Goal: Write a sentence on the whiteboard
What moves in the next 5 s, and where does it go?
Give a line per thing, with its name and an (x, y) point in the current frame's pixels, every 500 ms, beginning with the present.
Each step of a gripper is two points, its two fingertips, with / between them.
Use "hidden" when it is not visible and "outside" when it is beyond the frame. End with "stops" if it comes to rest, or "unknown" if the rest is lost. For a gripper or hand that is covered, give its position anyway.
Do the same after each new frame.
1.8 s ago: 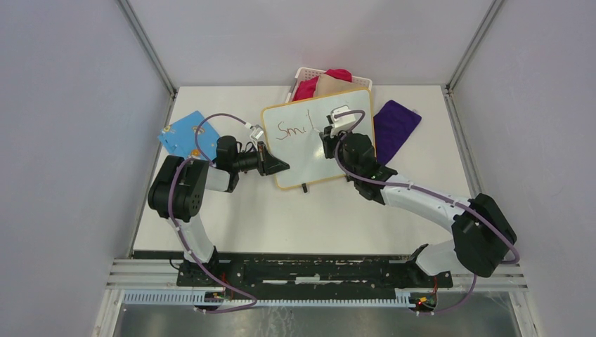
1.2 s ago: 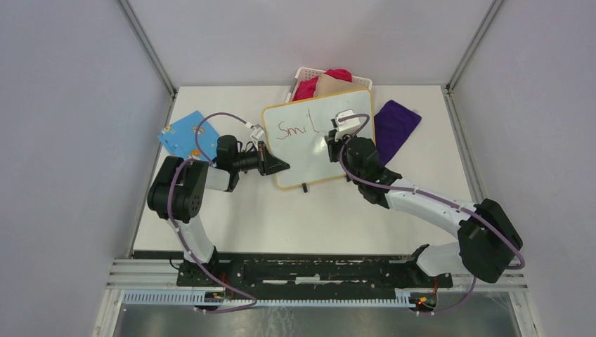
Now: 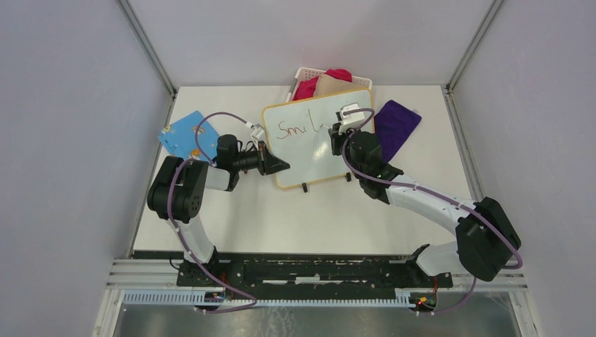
white marker pen: (330, 130) (332, 125) (328, 126) (329, 133) (337, 133) (328, 134) (317, 131) (310, 128) (311, 128) (314, 127) (339, 133)
robot's right gripper: (332, 129)/(335, 128) (334, 123)/(336, 122) (330, 124)/(332, 123) (331, 132)/(333, 131) (340, 132)/(342, 132) (330, 133)/(332, 132) (311, 128)/(313, 126) (312, 126)/(315, 125) (313, 127)/(316, 126) (315, 126)/(317, 125) (345, 131)/(348, 130)

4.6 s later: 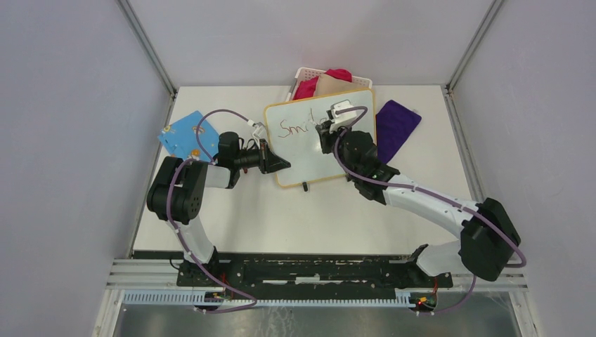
white marker pen: (317, 127) (347, 135) (345, 133) (344, 131) (343, 131) (343, 133) (340, 135) (320, 157) (306, 167) (301, 163) (300, 159)
robot's right gripper: (319, 125)/(322, 124) (348, 134)/(350, 134) (346, 132)/(348, 132) (345, 129)/(348, 129) (345, 129)/(347, 129) (343, 133)/(346, 133) (345, 130)/(348, 129) (314, 164)/(316, 162) (308, 166)/(310, 165) (308, 162)/(311, 161) (308, 160)/(310, 159)

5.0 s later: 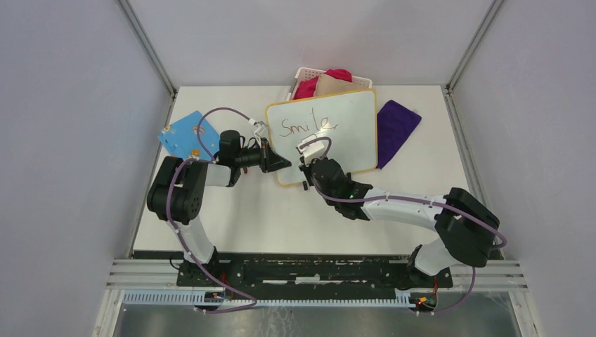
white marker pen: (300, 159) (297, 158) (303, 163) (303, 165) (303, 163) (310, 157) (312, 154) (310, 154) (314, 160) (318, 162) (314, 159)
robot's right gripper: (307, 160)/(309, 159) (303, 162)/(305, 160) (310, 166)/(312, 165) (310, 169)/(312, 168) (303, 168)/(305, 167) (307, 166)/(309, 164) (314, 156)/(317, 155) (314, 157)/(316, 156) (318, 167)/(320, 166) (321, 166)/(323, 165) (313, 163)/(315, 161)

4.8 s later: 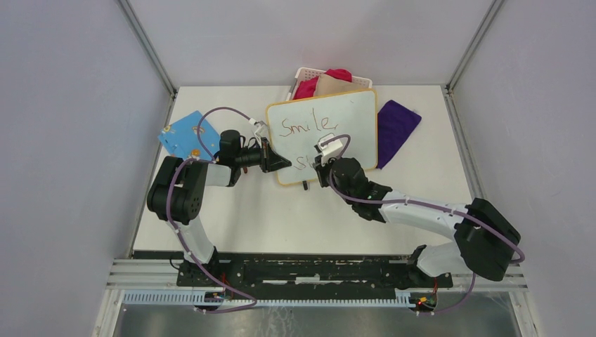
robot's right gripper: (315, 163)/(317, 162) (314, 164)/(316, 163) (317, 162)/(319, 161) (324, 161)/(326, 160) (326, 161)/(328, 160) (322, 158)/(325, 157) (322, 163)/(324, 162) (326, 166)/(328, 165) (326, 160)/(328, 159) (325, 158)/(328, 157) (328, 165)/(330, 164)

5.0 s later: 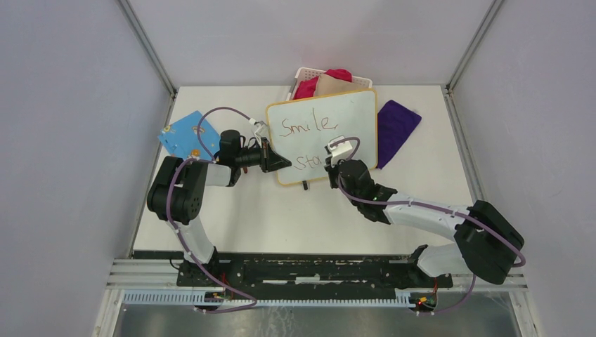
white marker pen: (325, 160) (328, 156) (328, 153) (327, 153) (330, 157) (331, 154) (332, 151) (333, 149) (333, 154) (333, 163) (324, 169)
robot's right gripper: (328, 165)/(331, 164) (332, 161)/(334, 160) (329, 156)/(331, 156) (329, 157)/(332, 156) (331, 162)/(333, 161) (334, 164)/(336, 163) (333, 152)/(336, 151) (334, 153)/(336, 152) (335, 158)/(337, 158) (334, 168)/(336, 167) (327, 177)/(329, 176)

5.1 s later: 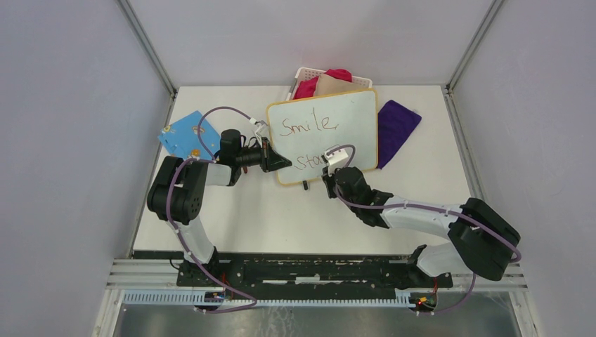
white marker pen: (322, 170) (330, 165) (345, 159) (349, 155) (344, 154) (343, 153) (342, 147) (342, 147) (344, 156) (345, 165) (347, 156)
robot's right gripper: (324, 177)/(326, 176) (331, 164)/(333, 163) (355, 158)/(358, 158) (349, 153)/(351, 153) (346, 154)/(348, 153) (343, 151)/(346, 151) (343, 146)/(345, 146) (343, 146)/(346, 145) (346, 155)/(348, 155) (347, 166)/(349, 165) (349, 155)/(351, 155)

